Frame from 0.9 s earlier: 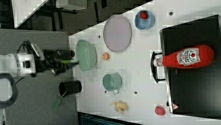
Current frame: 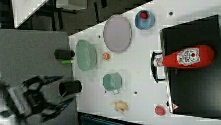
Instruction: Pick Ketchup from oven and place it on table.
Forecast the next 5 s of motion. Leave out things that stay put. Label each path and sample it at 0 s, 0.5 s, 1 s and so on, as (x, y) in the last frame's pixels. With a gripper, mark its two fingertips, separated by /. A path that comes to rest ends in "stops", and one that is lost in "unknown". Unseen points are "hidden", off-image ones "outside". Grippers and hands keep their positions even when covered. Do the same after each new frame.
red plush ketchup bottle: (187, 58) (187, 58) (187, 58) (187, 58) (187, 58) (184, 58) (167, 59) (130, 61) (93, 63) (88, 65) (111, 68)
black robot gripper: (64, 77)/(75, 98) (108, 63)/(116, 87) (151, 50)/(157, 76) (178, 44)/(181, 70) (183, 47)/(185, 69) (182, 48)/(183, 69) (164, 50)/(167, 68) (127, 53)/(133, 69) (89, 57)/(99, 69) (84, 60)/(95, 71) (108, 64)/(117, 74)

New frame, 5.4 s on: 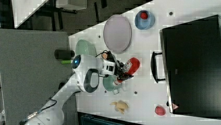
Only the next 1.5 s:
red plush ketchup bottle: (128, 70) (132, 71) (135, 72) (138, 74)
black robot gripper: (126, 66)/(134, 76) (99, 61)/(108, 72) (72, 56)/(82, 69) (48, 51)/(59, 66)

